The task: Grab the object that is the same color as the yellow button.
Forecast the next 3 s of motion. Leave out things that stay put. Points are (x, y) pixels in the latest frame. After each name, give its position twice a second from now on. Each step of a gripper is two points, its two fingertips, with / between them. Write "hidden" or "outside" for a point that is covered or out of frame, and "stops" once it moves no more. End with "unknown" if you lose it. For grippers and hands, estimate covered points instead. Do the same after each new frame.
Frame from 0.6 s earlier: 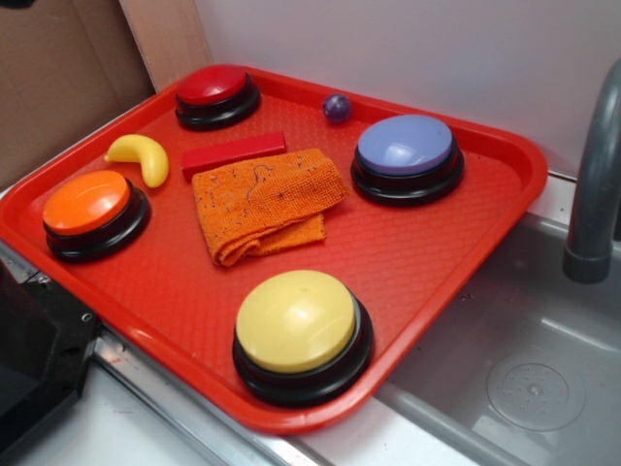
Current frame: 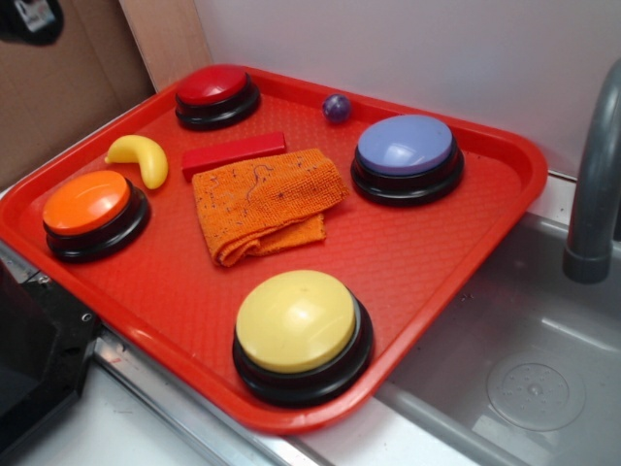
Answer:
yellow toy banana: (143, 156) (143, 156) (143, 156) (143, 156) (143, 156) (141, 151) (135, 137)
robot's right gripper: outside/(39, 33) (38, 82)/(114, 75) (85, 128)/(158, 107) (118, 151)/(182, 127) (131, 170)/(188, 144) (141, 171)/(180, 154) (160, 105)/(201, 102)

